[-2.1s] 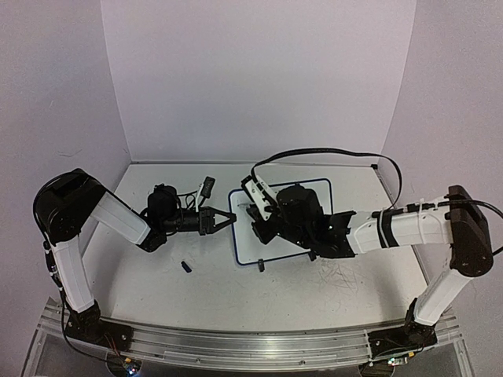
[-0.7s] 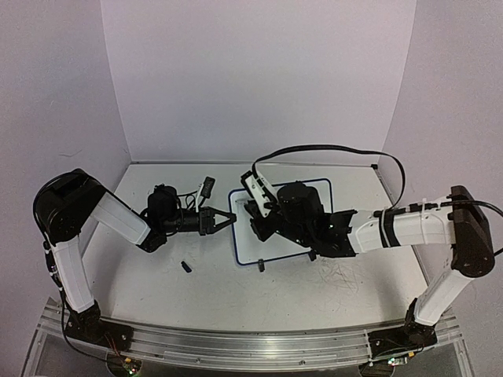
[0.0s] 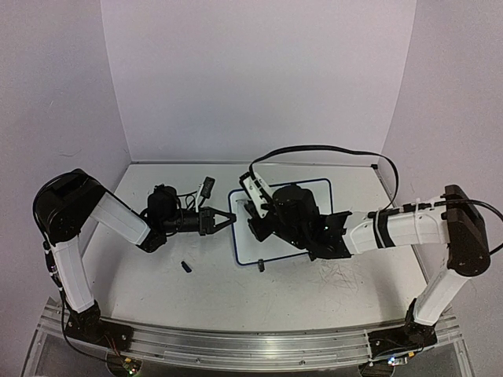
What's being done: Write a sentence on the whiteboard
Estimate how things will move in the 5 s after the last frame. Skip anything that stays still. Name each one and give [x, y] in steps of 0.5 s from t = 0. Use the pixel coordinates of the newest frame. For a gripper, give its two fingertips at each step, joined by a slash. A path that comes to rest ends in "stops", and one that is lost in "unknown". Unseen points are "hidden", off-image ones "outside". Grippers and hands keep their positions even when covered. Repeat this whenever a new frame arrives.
whiteboard marker: [251, 208] [253, 208] [258, 211] [258, 214] [253, 223] [260, 211] [265, 205] [264, 208] [263, 210] [263, 214] [263, 217]
right gripper: [244, 207]/[248, 202] [247, 205]/[251, 201] [251, 208]/[255, 204] [251, 212]/[255, 207] [246, 220]/[250, 215] [253, 209]/[257, 205] [257, 203]/[261, 199] [256, 206]/[260, 201] [255, 208]/[259, 203] [255, 213]/[259, 208] [255, 215]/[259, 211]

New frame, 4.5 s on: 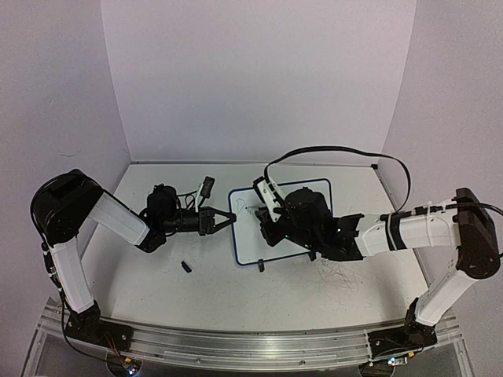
whiteboard marker: [263, 214] [263, 217] [263, 217] [265, 214] [273, 213] [270, 213] [270, 213] [271, 212] [271, 211] [271, 212] [272, 215]

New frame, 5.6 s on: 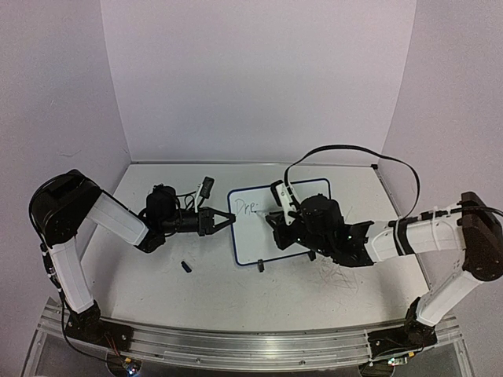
whiteboard marker: [273, 219] [280, 210] [280, 211] [278, 210] [277, 212] [278, 216] [279, 215] [280, 211] [281, 213] [282, 216] [282, 212]
right gripper: [266, 218]/[270, 213] [272, 209]/[276, 204] [273, 210]/[277, 206] [271, 208]/[275, 204] [270, 211]/[274, 206] [271, 215]/[275, 210] [272, 213]/[276, 209] [272, 209]/[276, 204] [273, 212]/[277, 208] [274, 215]/[278, 210] [275, 210]/[279, 206]

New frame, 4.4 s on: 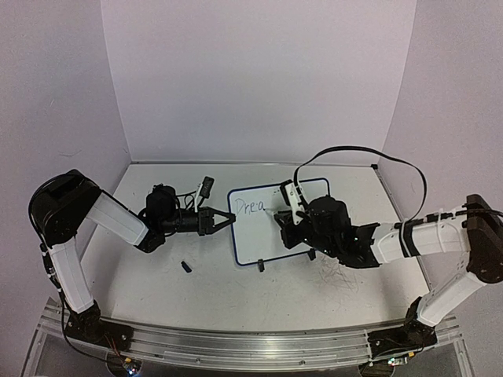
whiteboard marker: [281, 217] [282, 212] [283, 208] [282, 210] [283, 216] [283, 211] [285, 210] [286, 213] [287, 209] [287, 207] [288, 211]
right gripper: [274, 216]/[278, 211] [275, 211]/[279, 207] [275, 207]/[279, 203] [275, 209]/[279, 205] [276, 215]/[280, 210] [276, 209]/[280, 205] [278, 209]/[282, 205] [279, 213]/[283, 209] [279, 209]/[283, 205] [280, 206]/[284, 202] [281, 211]/[285, 206]

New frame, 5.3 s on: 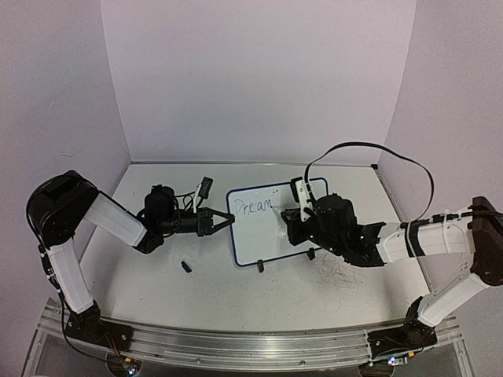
whiteboard marker: [288, 214] [291, 211] [299, 206] [304, 205] [293, 210] [292, 211] [293, 209] [293, 207] [291, 207] stops
right gripper: [281, 214]/[285, 209] [284, 210]/[288, 205] [292, 204]/[296, 199] [298, 202]/[302, 198] [286, 208]/[290, 203] [285, 209]/[289, 205] [286, 207]/[290, 203] [286, 205]/[290, 200] [284, 205]/[288, 200] stops

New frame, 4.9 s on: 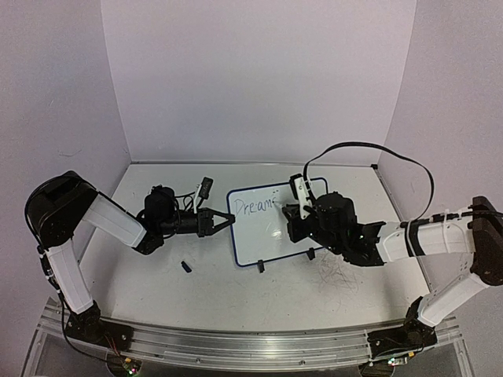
whiteboard marker: [289, 210] [292, 212] [292, 215] [292, 215] [307, 209] [302, 210] [299, 207] [299, 208] [301, 213] [300, 207] [302, 209]
right gripper: [282, 209]/[286, 204] [285, 210]/[289, 205] [285, 214]/[288, 209] [285, 213]/[289, 209] [300, 207]/[304, 203] [295, 208]/[299, 203] [292, 205]/[296, 201] [292, 207]/[296, 203] [294, 212]/[298, 208] [293, 205]/[297, 201] [295, 207]/[299, 203]

